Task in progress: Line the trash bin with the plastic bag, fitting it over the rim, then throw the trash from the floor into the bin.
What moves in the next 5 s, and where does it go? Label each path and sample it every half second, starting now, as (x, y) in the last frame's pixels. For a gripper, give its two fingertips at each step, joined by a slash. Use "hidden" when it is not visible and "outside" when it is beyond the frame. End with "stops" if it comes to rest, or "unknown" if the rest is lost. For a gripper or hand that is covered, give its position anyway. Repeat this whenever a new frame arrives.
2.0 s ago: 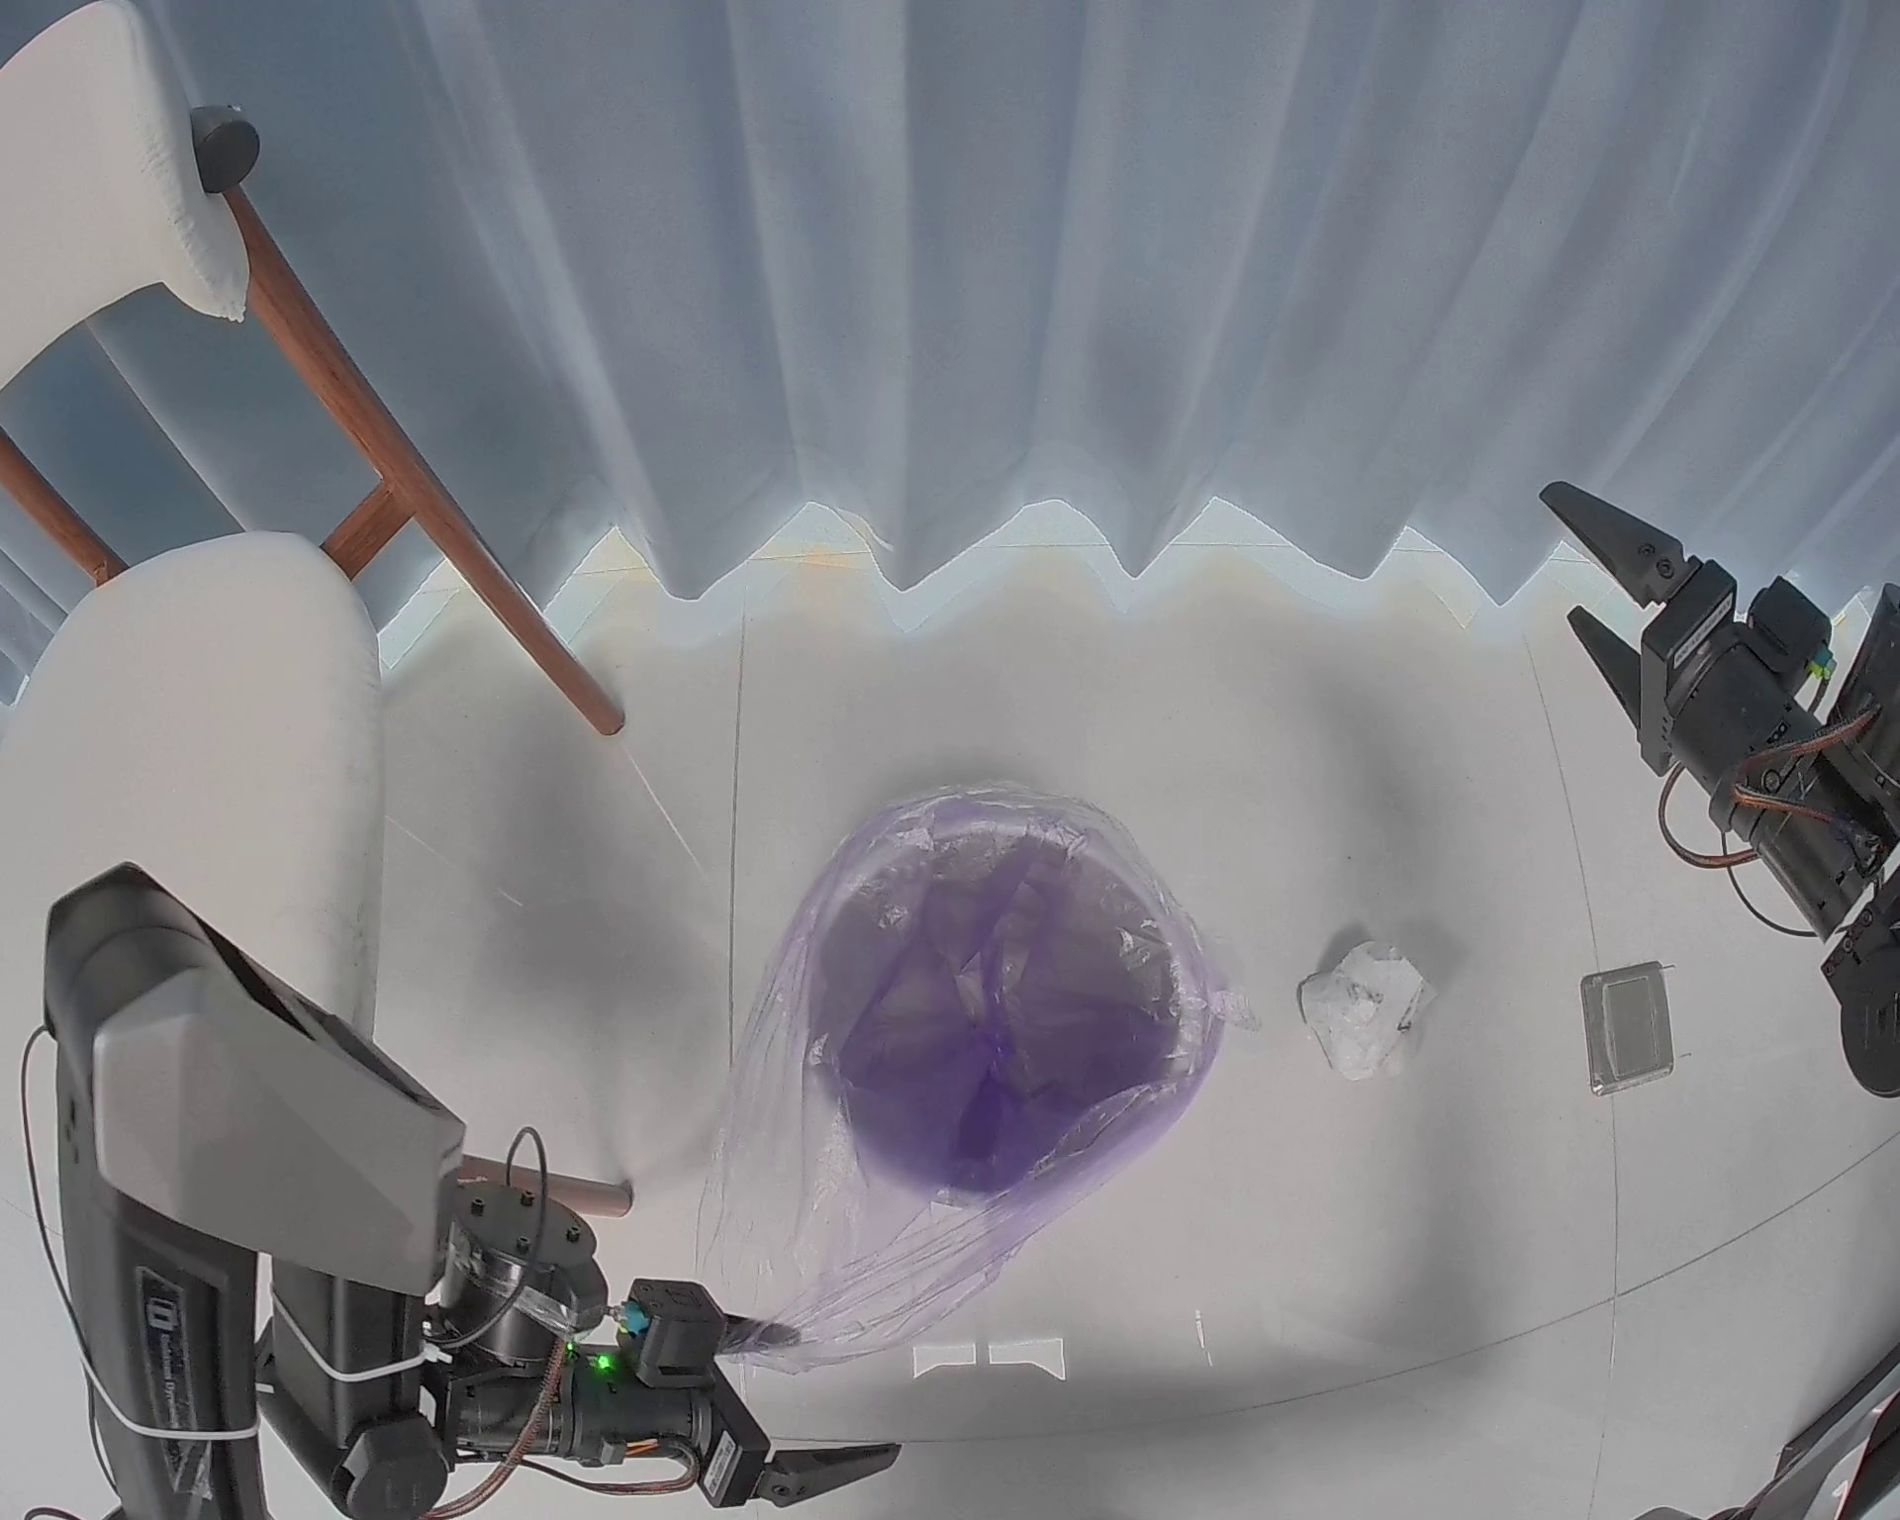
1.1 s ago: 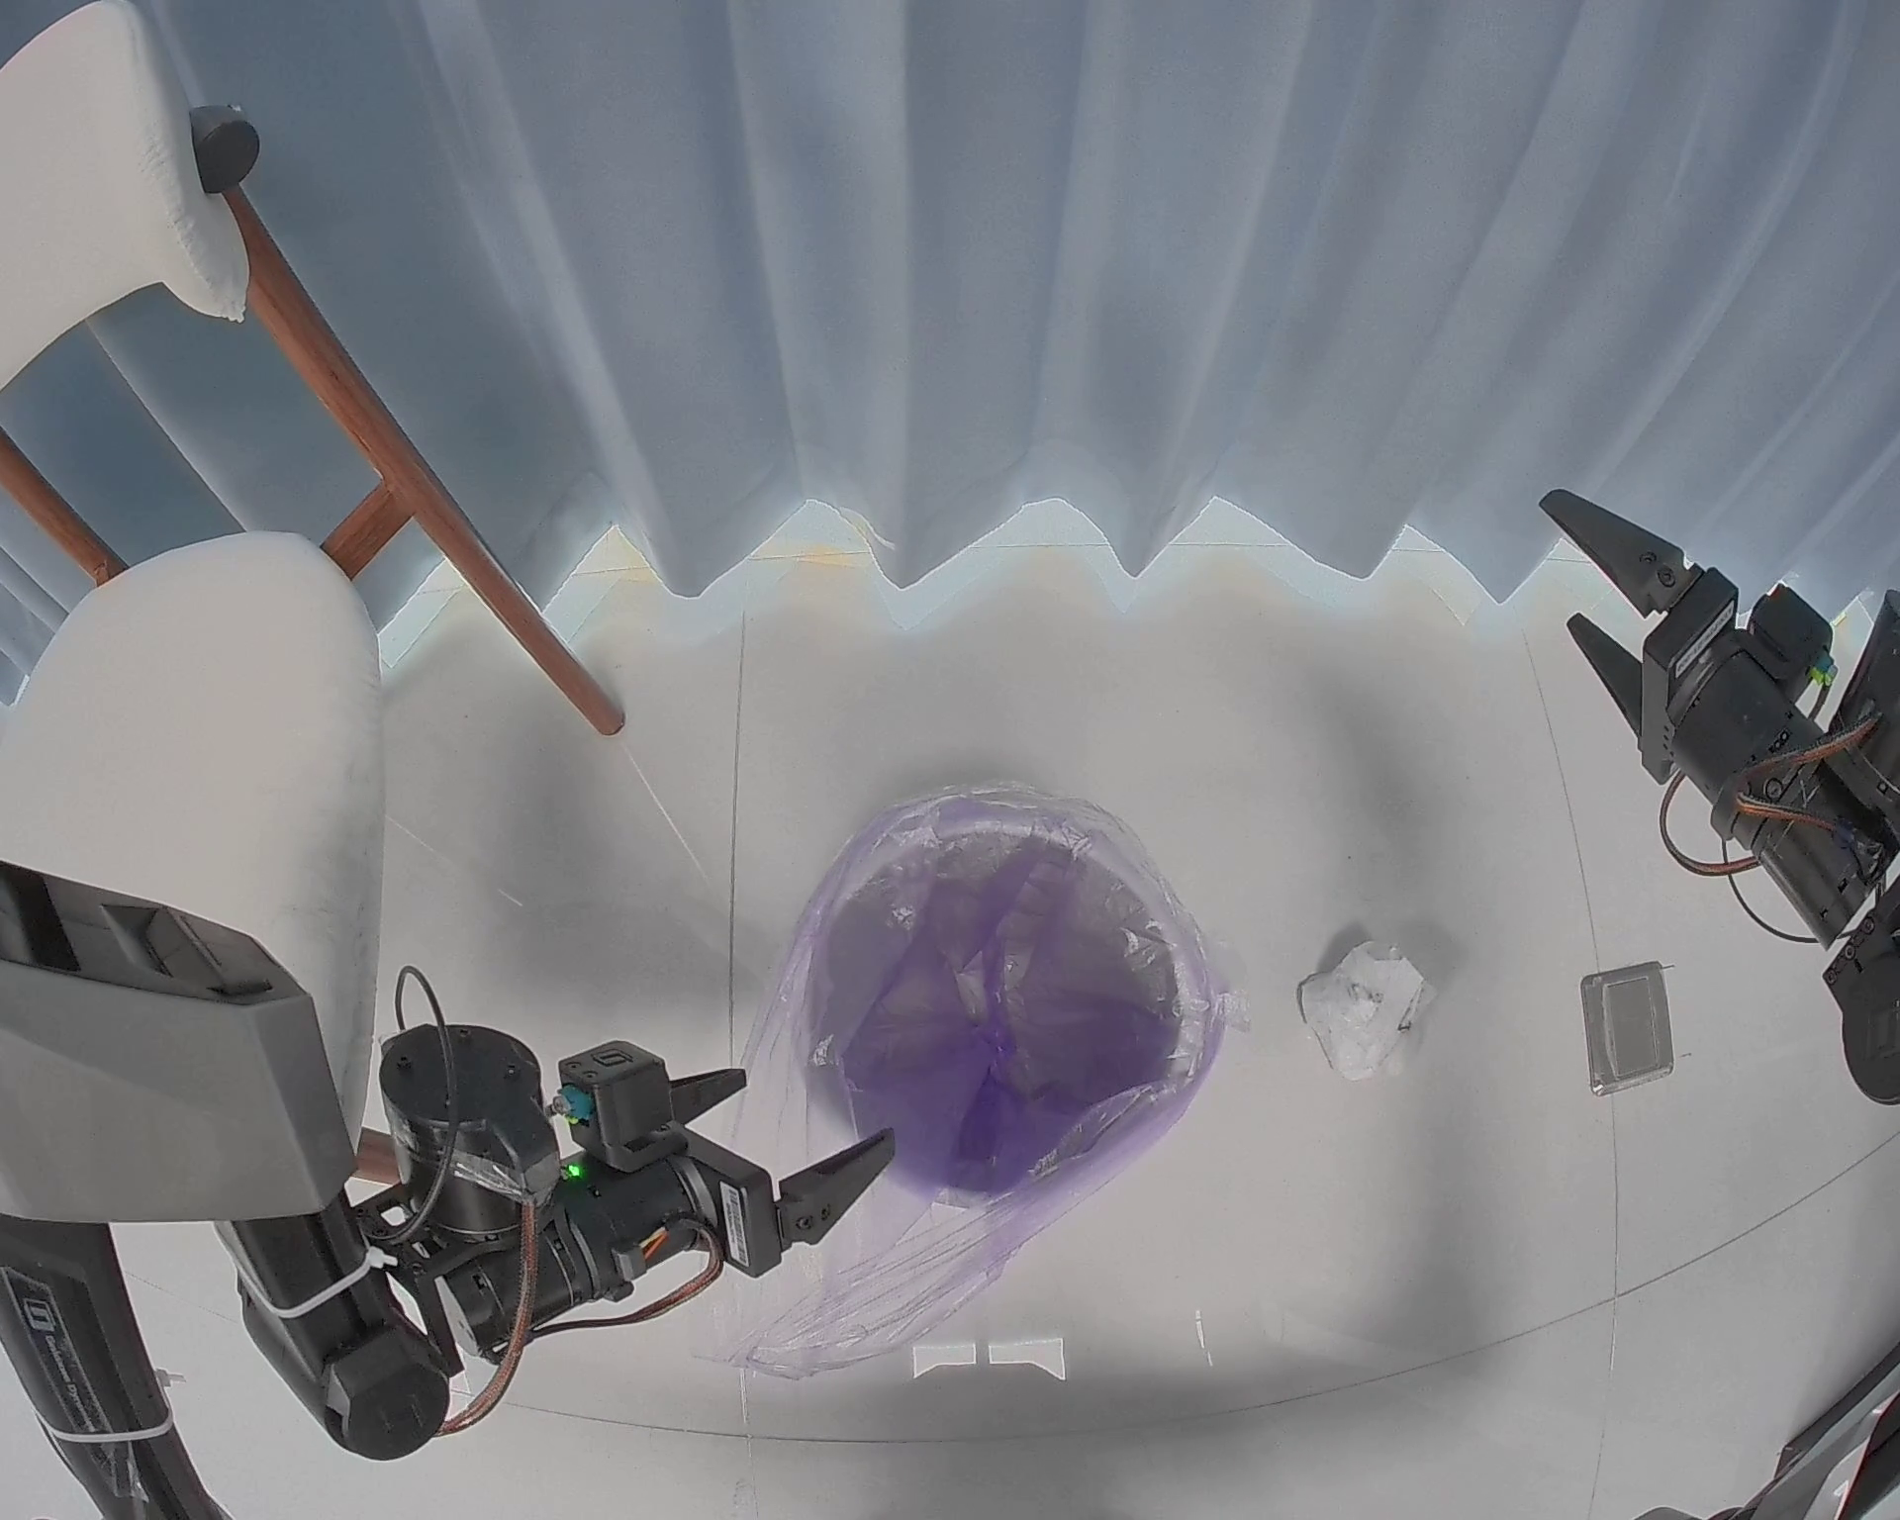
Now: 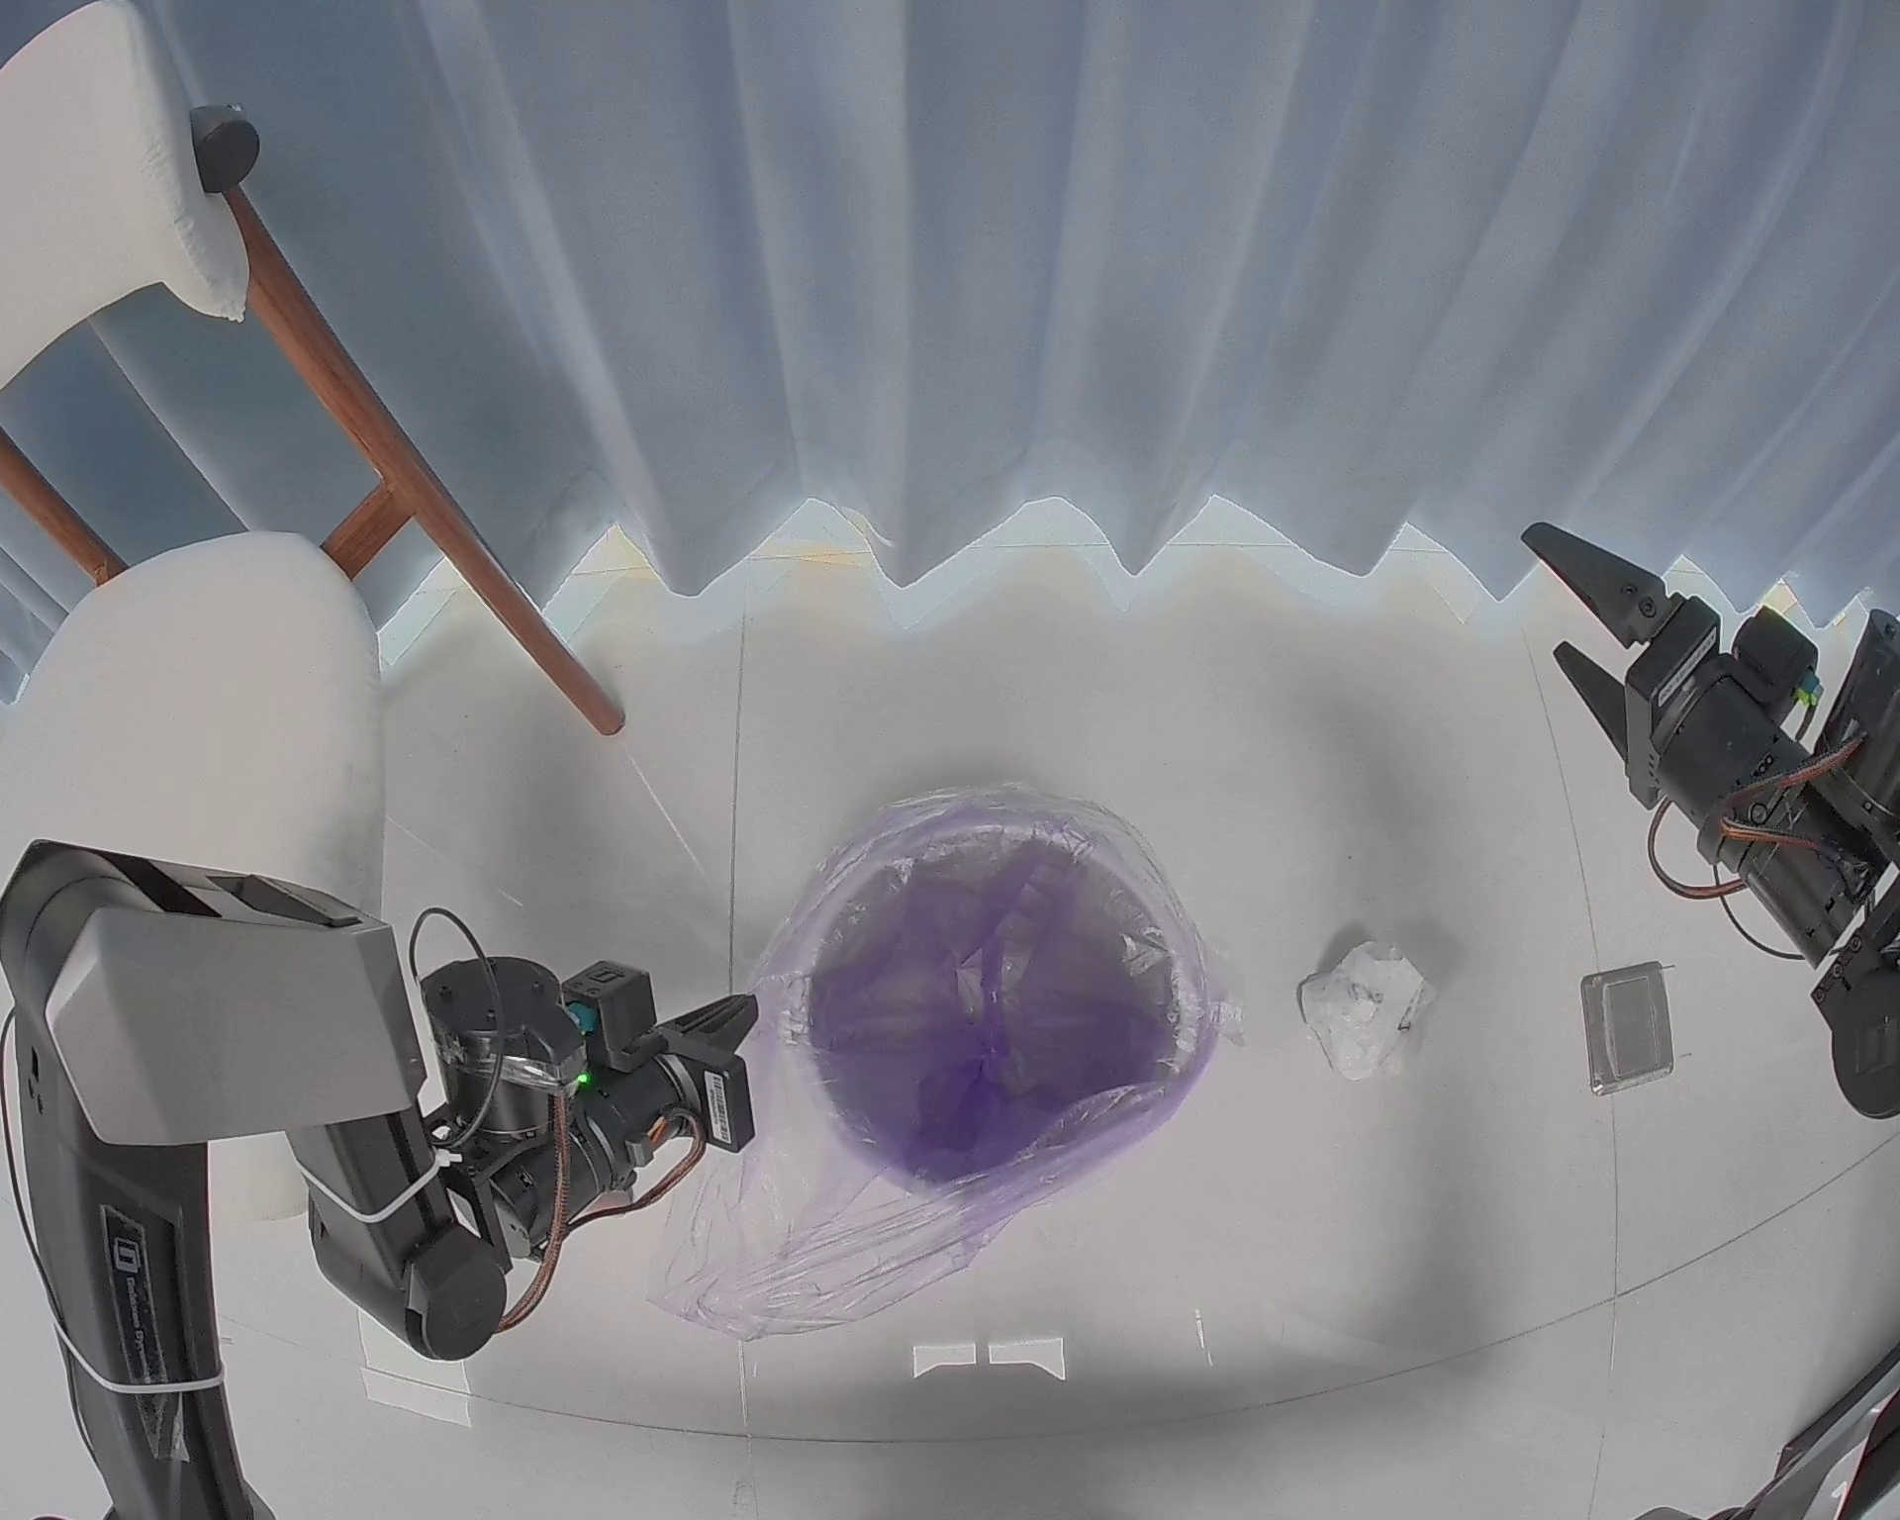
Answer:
purple plastic bag: (950, 1051) (949, 1048) (952, 1048) (946, 1048) (940, 1043) (948, 1016) (954, 968) (932, 919) (873, 914) stops
crumpled white trash: (1363, 1009) (1363, 1009) (1363, 1009) (1363, 1009) (1363, 1006) (1363, 992) (1360, 959) (1336, 925) (1286, 929) stops
robot's left gripper: (744, 1005)/(750, 1007) (722, 1000)/(729, 1002) (725, 1050)/(733, 1051) (630, 990)/(773, 1020) (580, 977)/(730, 1013) (747, 1056)/(896, 1117) (801, 986)/(955, 1037) (798, 913)/(953, 946) (832, 928)/(983, 958) (850, 904)/(992, 955) (843, 933)/(958, 1001)
robot's right gripper: (1535, 546)/(1563, 663) (1535, 548)/(1563, 664) (1532, 551)/(1562, 667) (1528, 564)/(1559, 678) (1497, 635)/(1541, 731) (1478, 659)/(1524, 753) (1474, 663)/(1520, 757) (1470, 669)/(1518, 761) (1463, 677)/(1511, 769) (1464, 674)/(1512, 765) (1440, 700)/(1492, 786)

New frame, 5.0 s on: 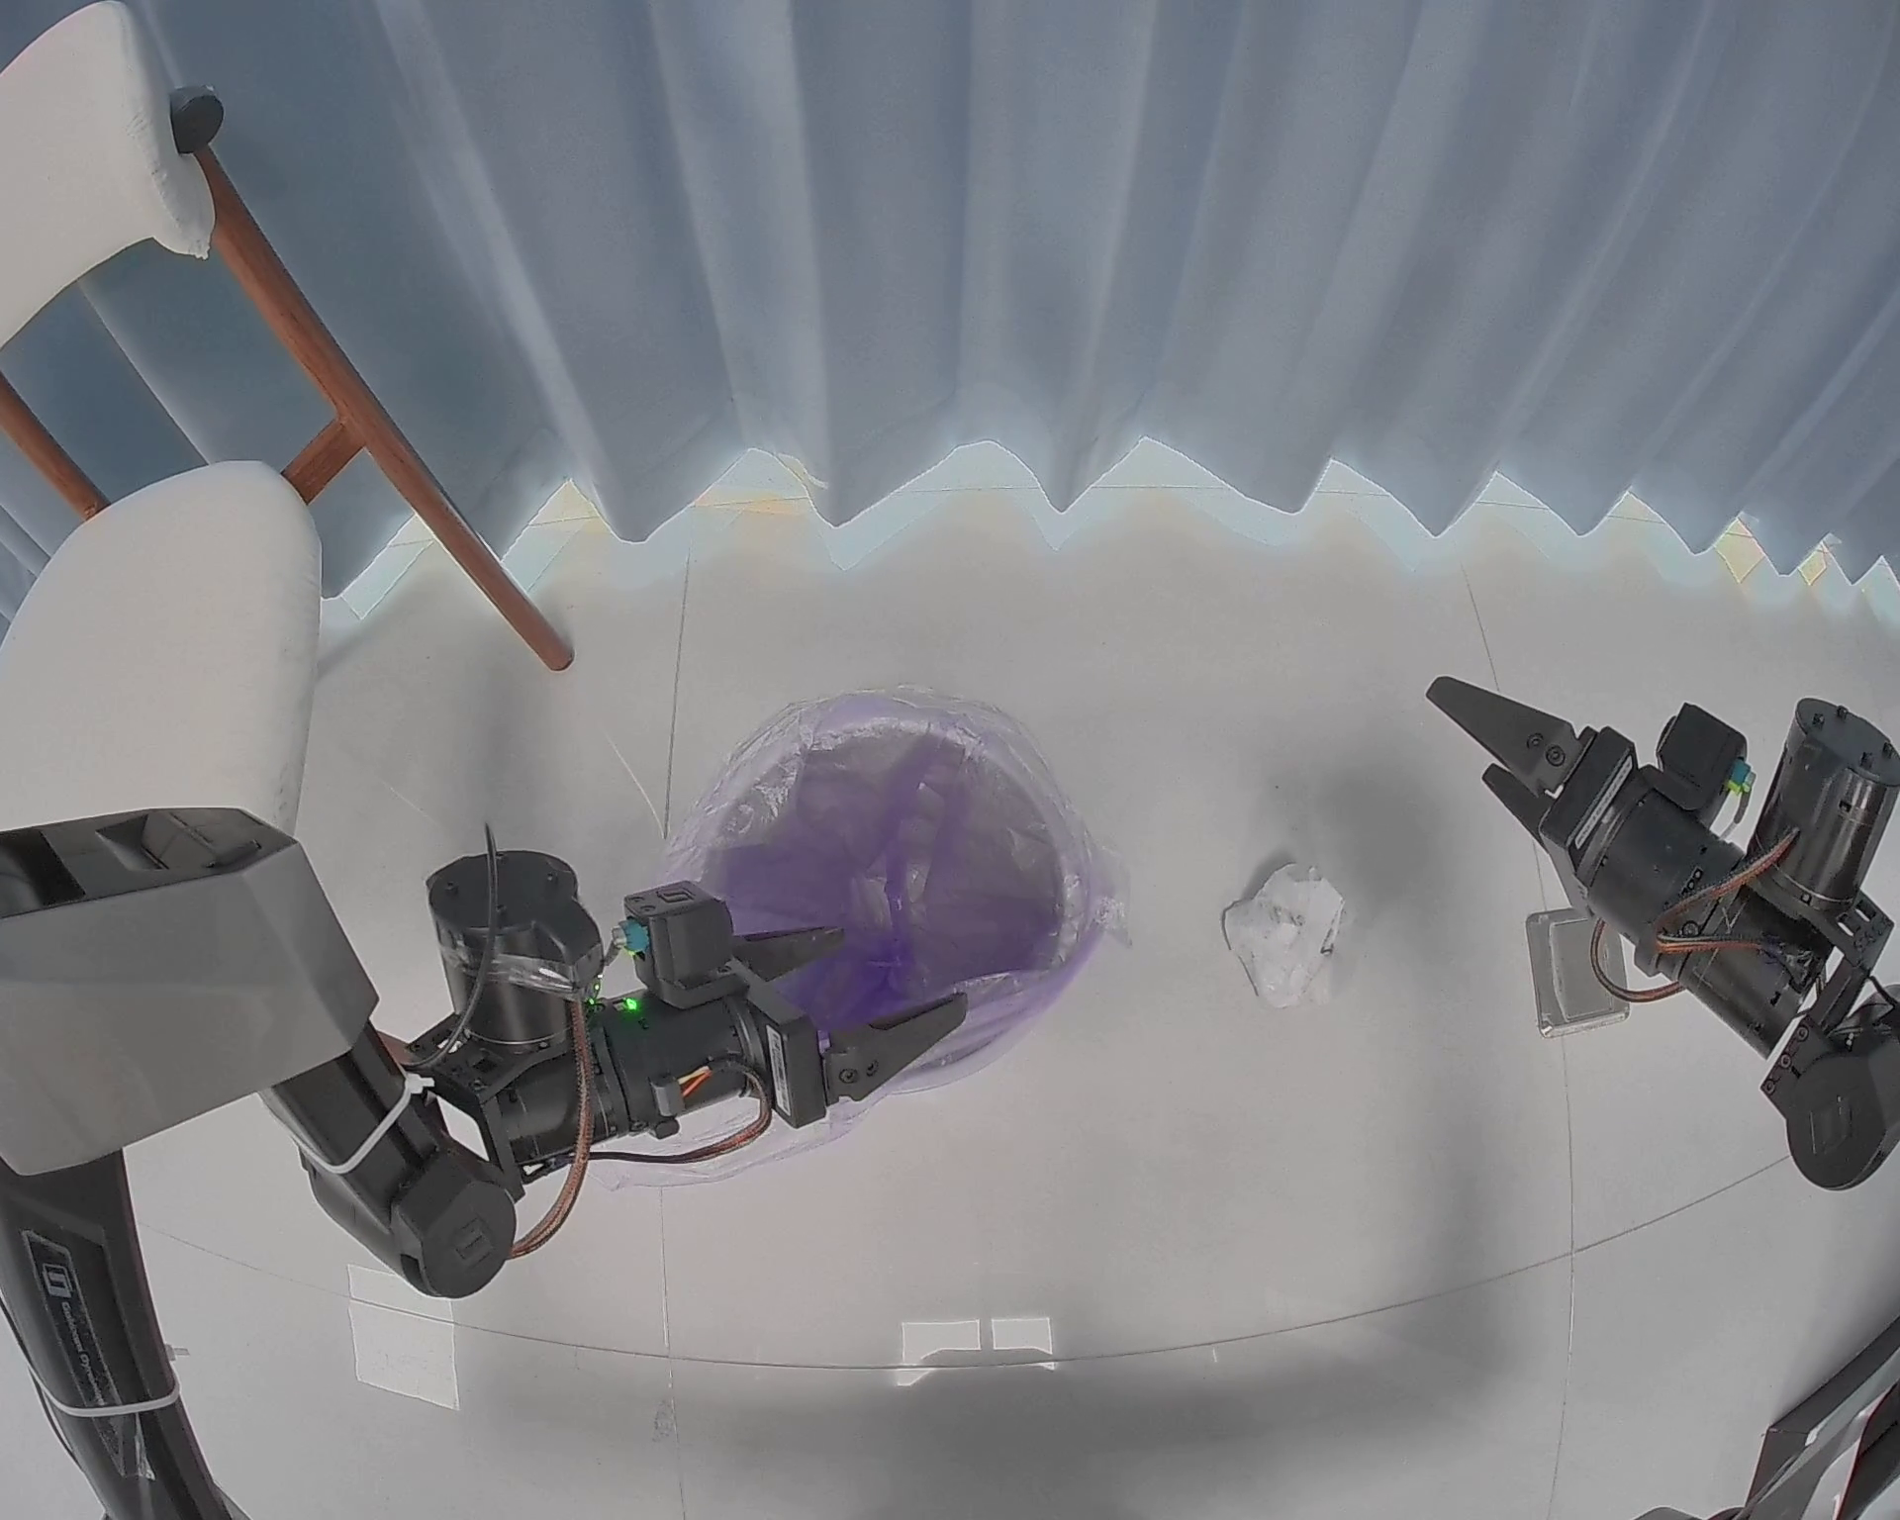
purple plastic bag: (873, 914) (873, 907) (874, 903) (875, 900) (873, 922) (870, 950) stops
robot's left gripper: (843, 933)/(958, 1001) (867, 963)/(977, 1043) (889, 1000)/(973, 1064) (942, 1062)/(947, 1066) (998, 1166)/(1003, 1171) (995, 1205)/(1000, 1210) (953, 1167)/(1051, 1241) (910, 1172)/(1028, 1257) (731, 1164)/(859, 1218) (682, 1095)/(805, 1128) (663, 1052)/(776, 1069)
robot's right gripper: (1440, 700)/(1492, 786) (1426, 720)/(1481, 802) (1421, 728)/(1477, 809) (1422, 727)/(1477, 808) (1424, 725)/(1480, 807) (1423, 728)/(1479, 809) (1423, 730)/(1479, 811) (1439, 699)/(1491, 783) (1457, 671)/(1505, 757) stops

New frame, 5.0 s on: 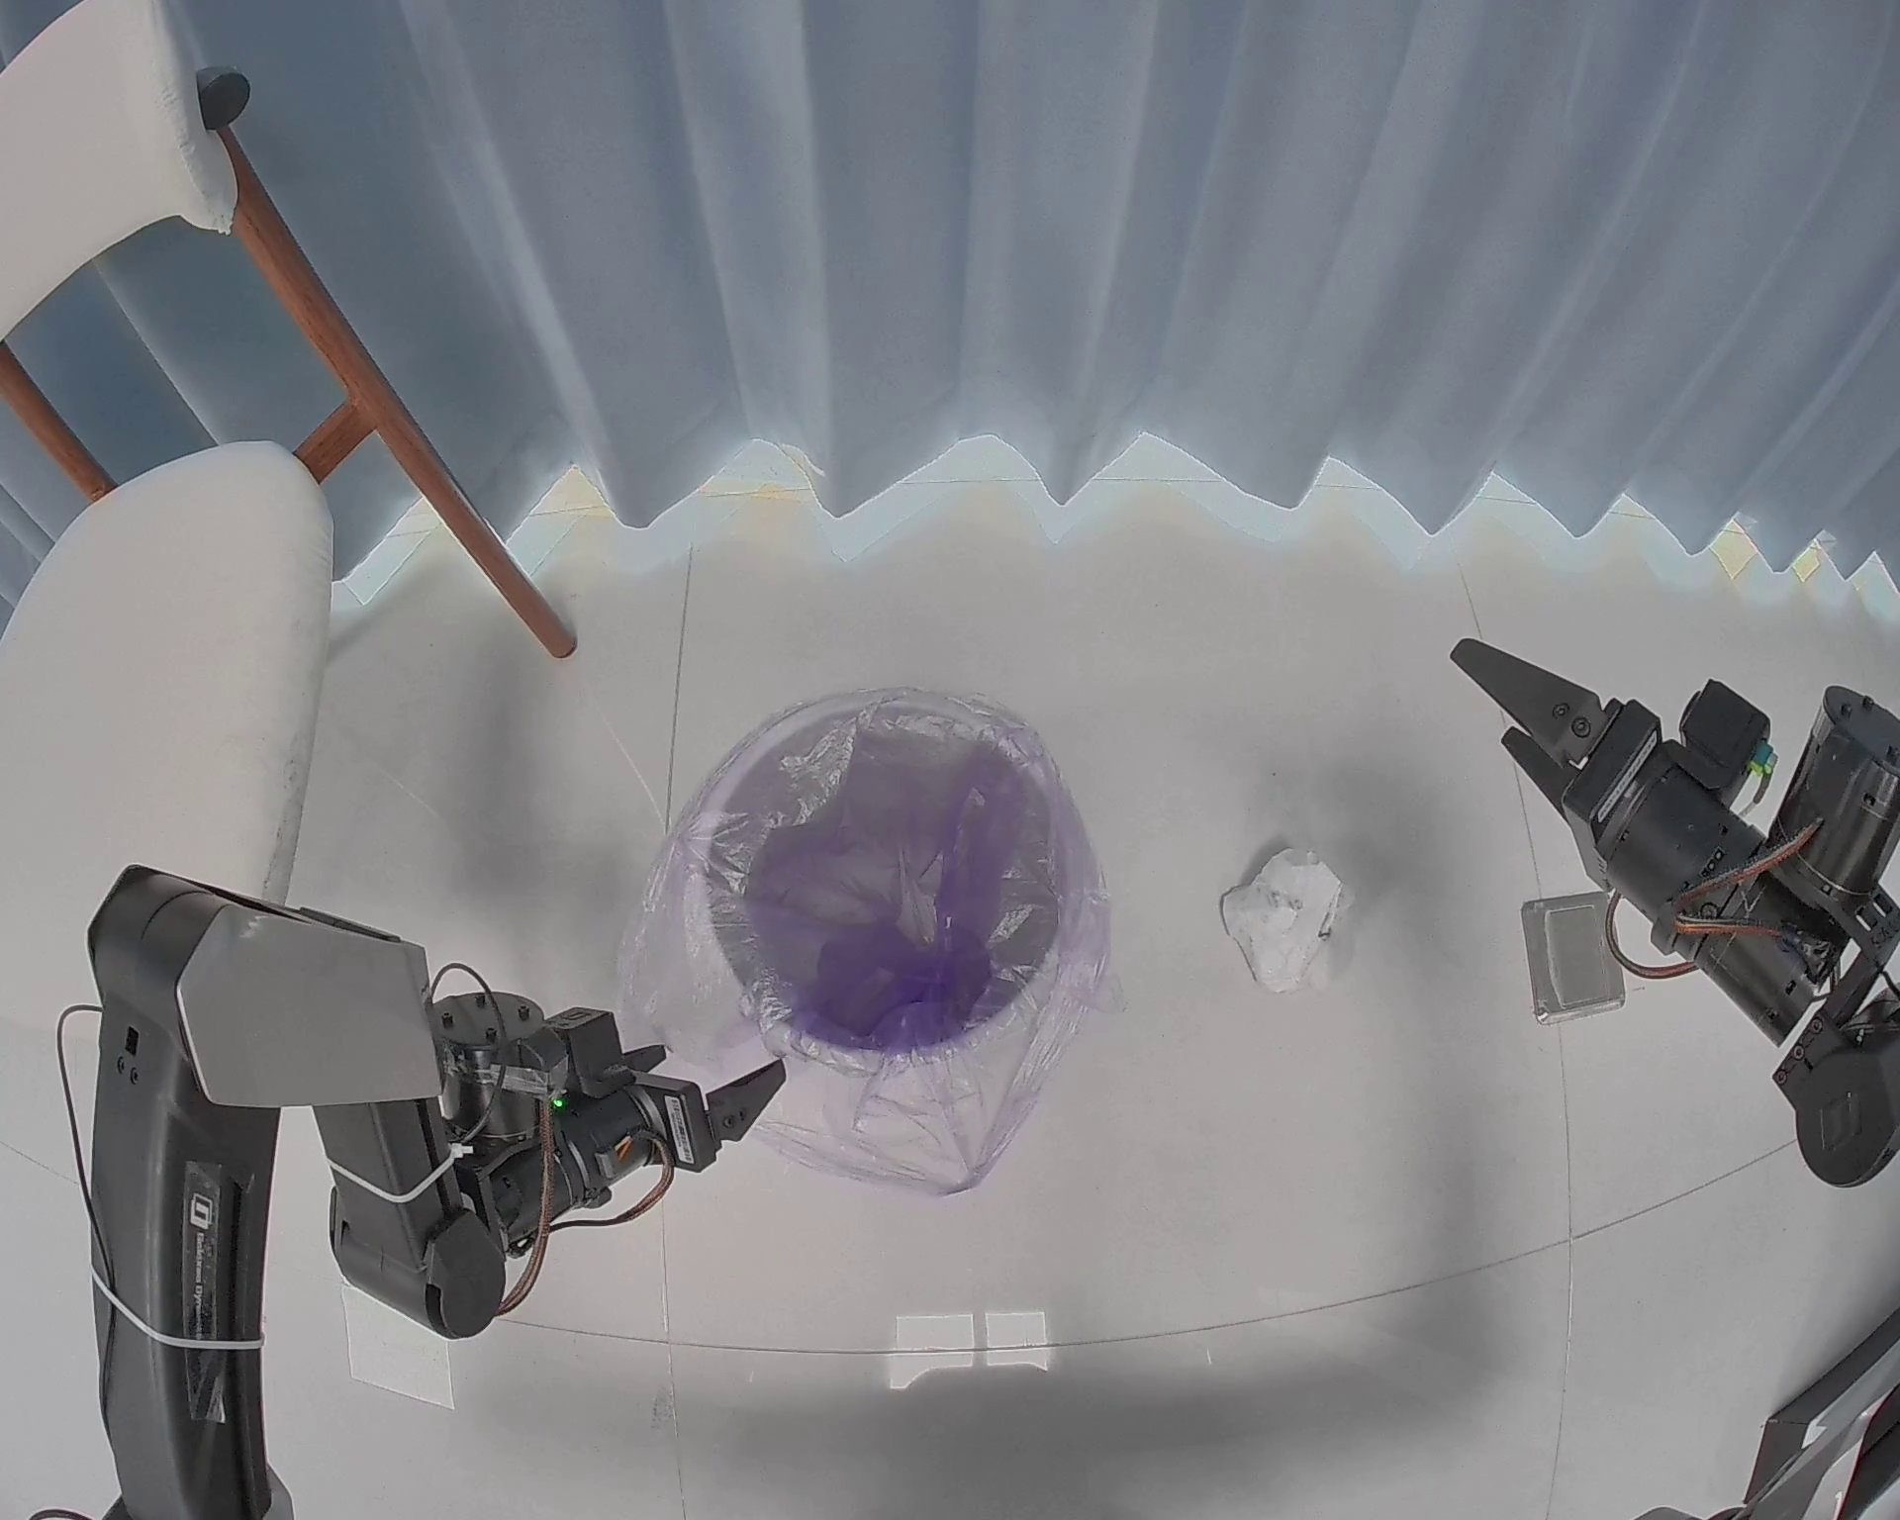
purple plastic bag: (870, 944) (870, 944) (870, 944) (870, 944) (870, 944) (870, 992) (870, 1051) (870, 1075) (870, 1072) (891, 1038) (899, 1021)
crumpled white trash: (1286, 920) (1286, 920) (1286, 920) (1286, 920) (1286, 920) hidden hidden hidden hidden (1291, 1024) (1291, 1024)
robot's left gripper: (663, 1052)/(776, 1069) (649, 1101)/(764, 1121) (658, 1005)/(781, 1033) (701, 829)/(775, 837) (562, 355)/(655, 285) (298, 456)/(235, 370) (186, 376)/(50, 285) (183, 381)/(43, 315) (194, 402)/(55, 343) (205, 415)/(49, 364) (213, 427)/(42, 385)
robot's right gripper: (1465, 662)/(1511, 749) (1474, 649)/(1520, 737) (1496, 609)/(1535, 712) (1511, 601)/(1542, 716) (1359, 905)/(1448, 940) (1174, 1003)/(1301, 981) (1104, 1005)/(1235, 971) (1031, 986)/(1168, 946) (1044, 978)/(1105, 961) (1146, 881)/(1153, 880) (1165, 855)/(1172, 855)

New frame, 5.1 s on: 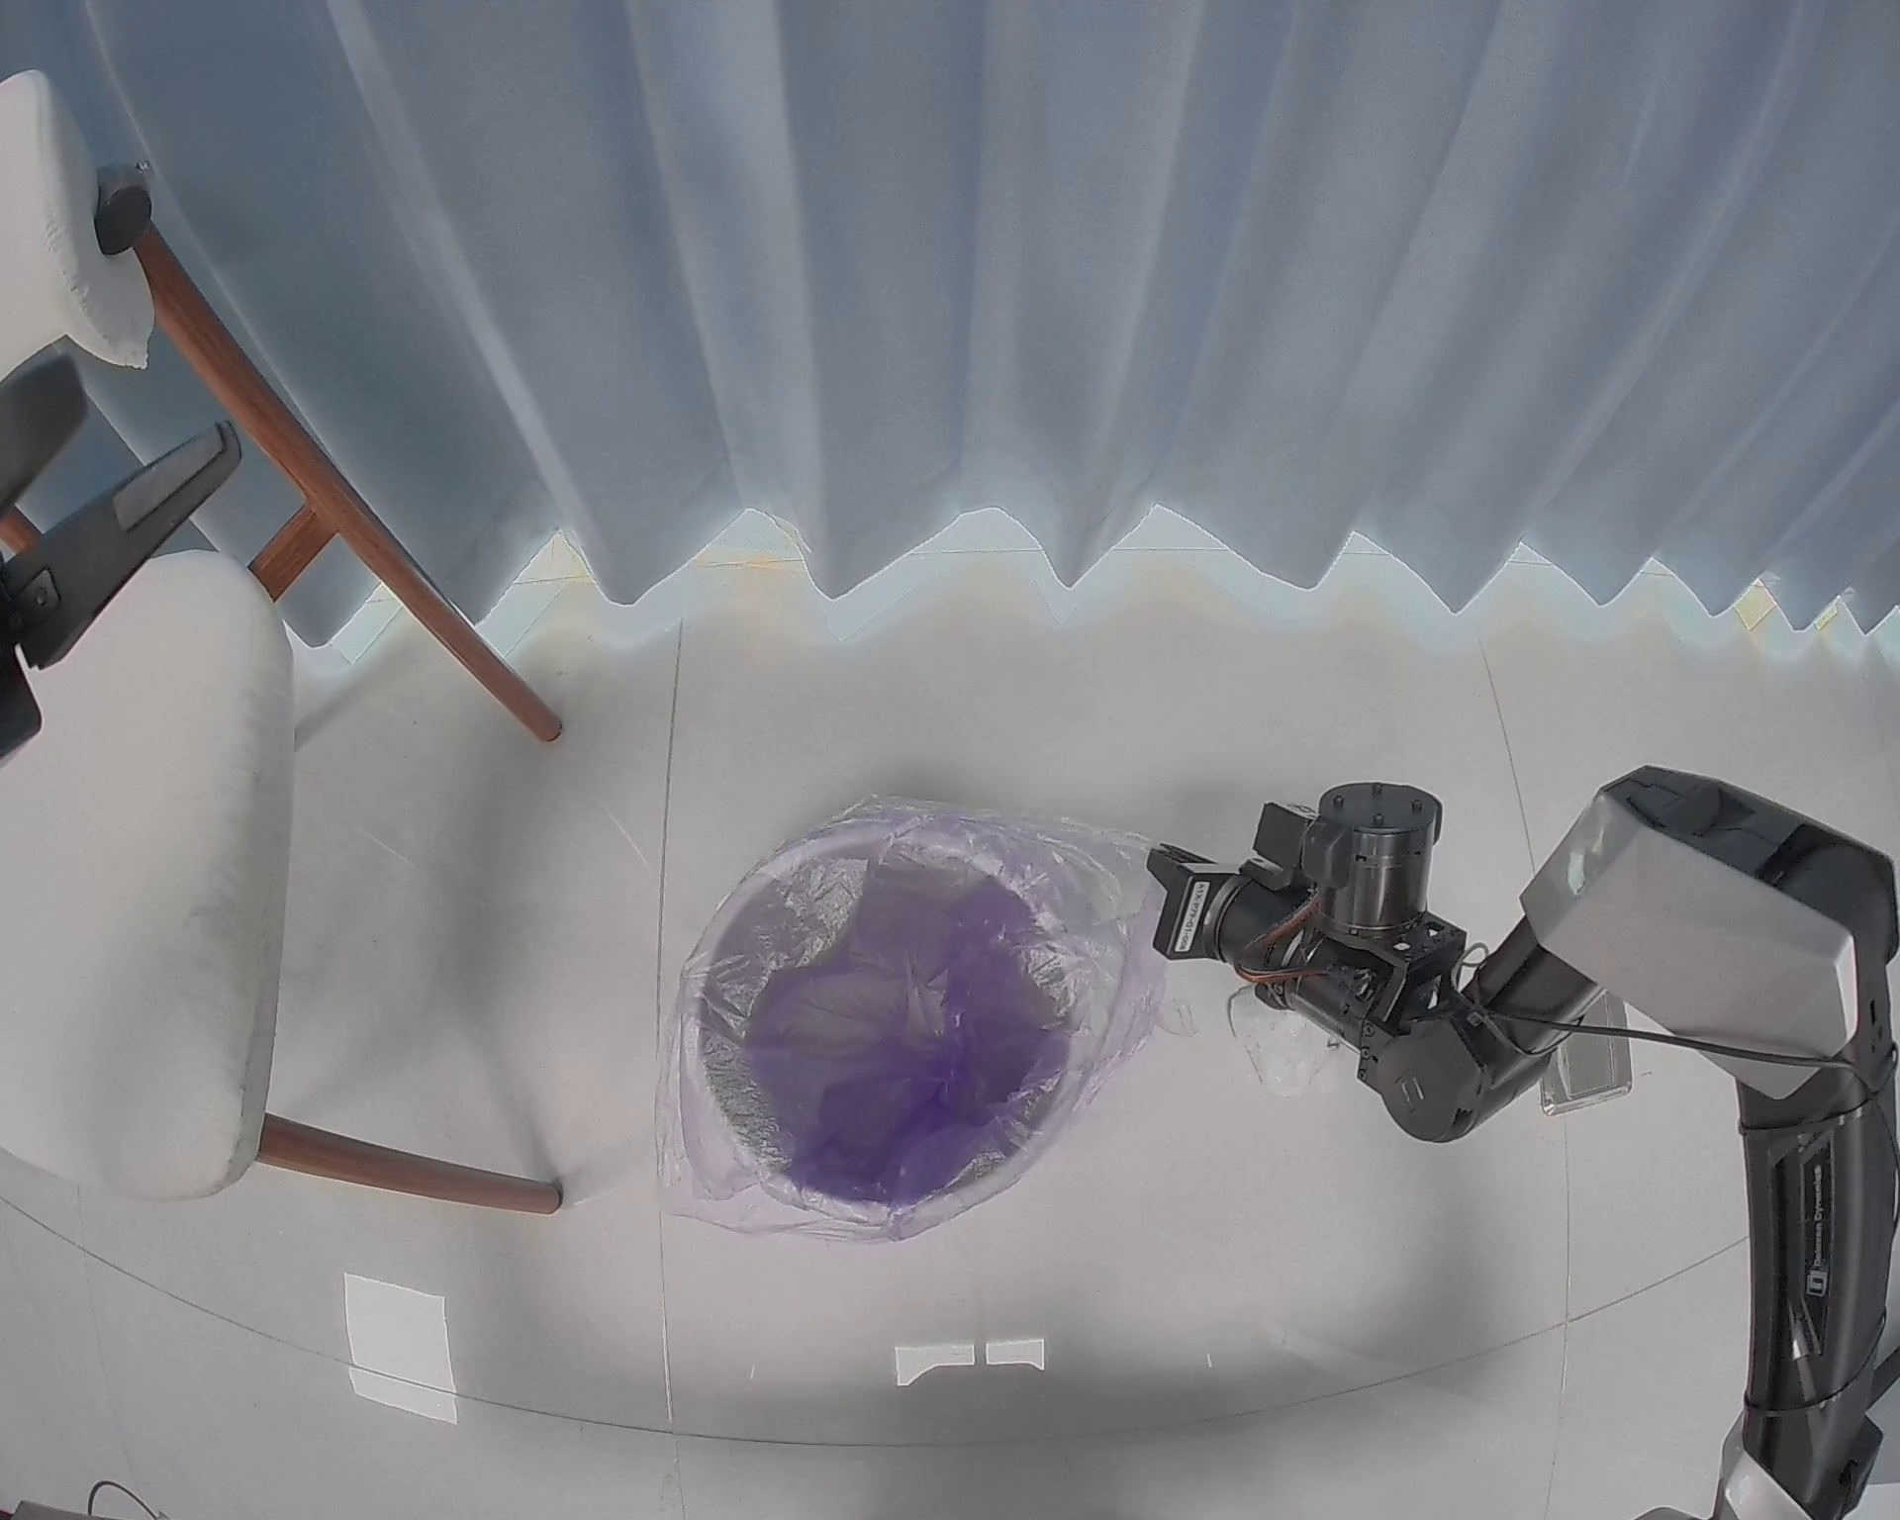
robot's left gripper: (213, 428)/(42, 385) (231, 445)/(56, 410) (248, 458)/(87, 447) (243, 441)/(79, 420) (228, 435)/(46, 418) (216, 432)/(21, 420) (223, 440)/(32, 431) (229, 444)/(43, 435) (219, 426)/(37, 401) (244, 413)/(63, 333) (248, 418)/(70, 337)
robot's right gripper: (1159, 862)/(1166, 862) (1138, 913)/(1144, 914) (1142, 929)/(1148, 931) (1109, 897)/(1187, 925) (1169, 982)/(1260, 1017) (1108, 1045)/(1204, 1069) (1079, 1056)/(1174, 1078) (1084, 1072)/(1185, 1099) (1117, 1077)/(1219, 1106) (1117, 1084)/(1220, 1109) (1091, 1075)/(1196, 1101)

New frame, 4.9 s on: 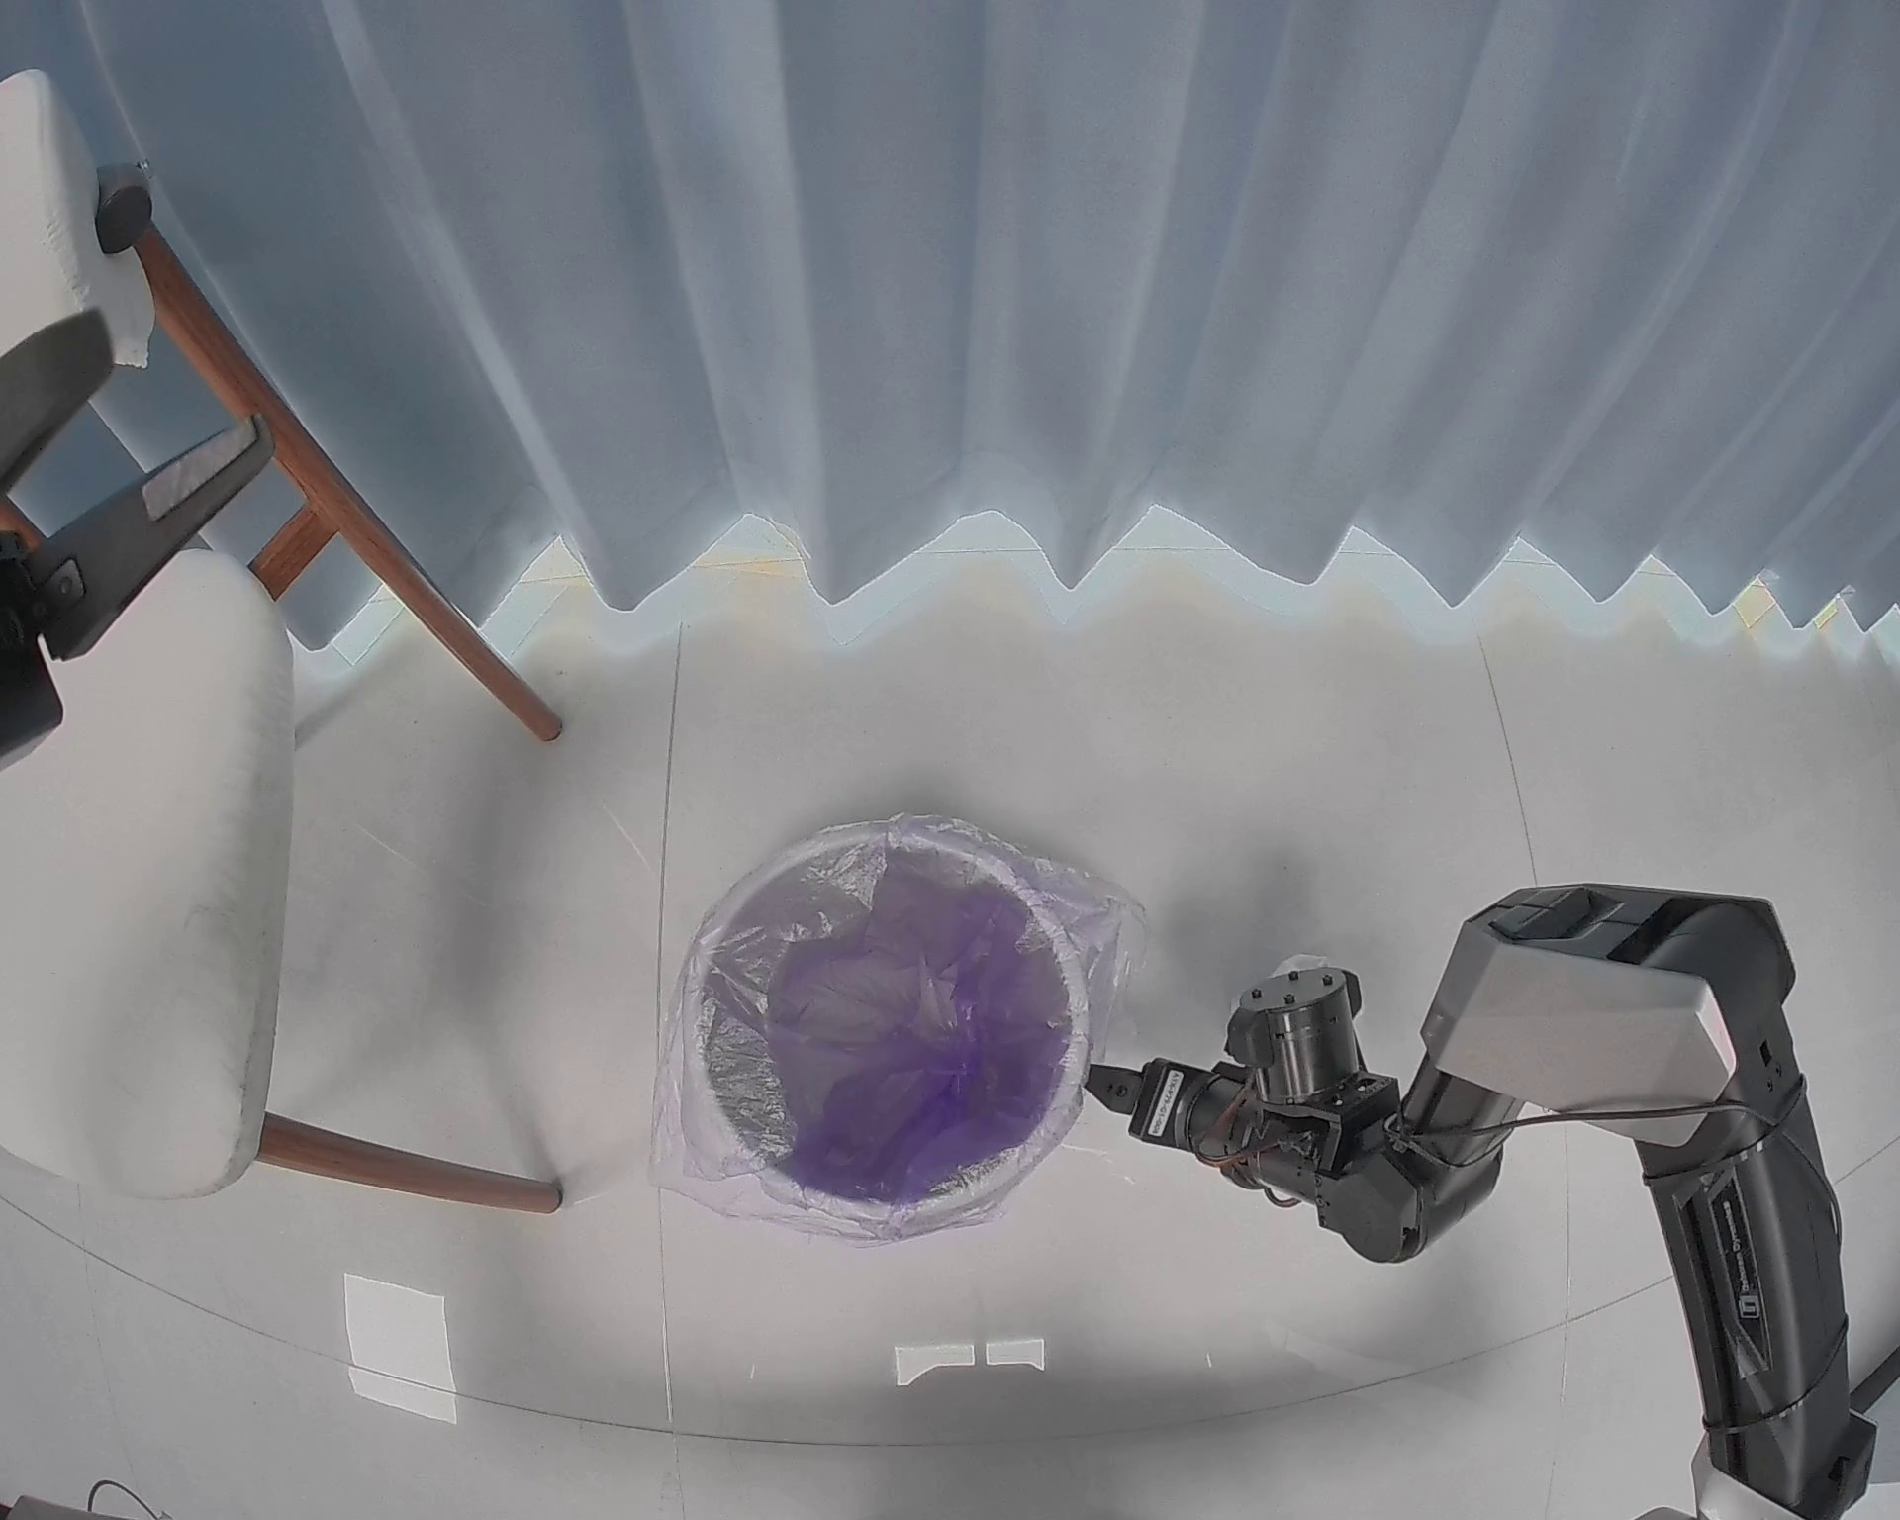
purple plastic bag: (894, 1027) (894, 1027) (894, 1027) (894, 1027) (858, 1025) (747, 1024) (707, 1036) stops
crumpled white trash: (1291, 1024) hidden (1291, 1024) (1291, 1024) (1263, 1024) (1168, 1031) (1134, 1045) (1129, 1050) (1126, 1053) (1118, 990) (1234, 815)
robot's left gripper: (248, 418)/(69, 338) (253, 427)/(77, 349) (252, 426)/(74, 348) (264, 435)/(93, 358) (273, 460)/(76, 377) (260, 452)/(64, 371) (245, 445)/(61, 363) (245, 448)/(58, 370) (245, 459)/(45, 391) (221, 472)/outside (284, 602)/(46, 626)
robot's right gripper: (1087, 1076)/(1192, 1101) (1102, 1082)/(1208, 1116) (1130, 1063)/(1239, 1095) (1216, 995)/(1321, 1023) (1299, 912)/(1393, 953) (1265, 888)/(1372, 920) (1140, 989)/(1248, 1004) (1112, 1028)/(1220, 1040) (1137, 1019)/(1184, 1025) (1161, 975)/(1169, 977) (1300, 737)/(1306, 744)

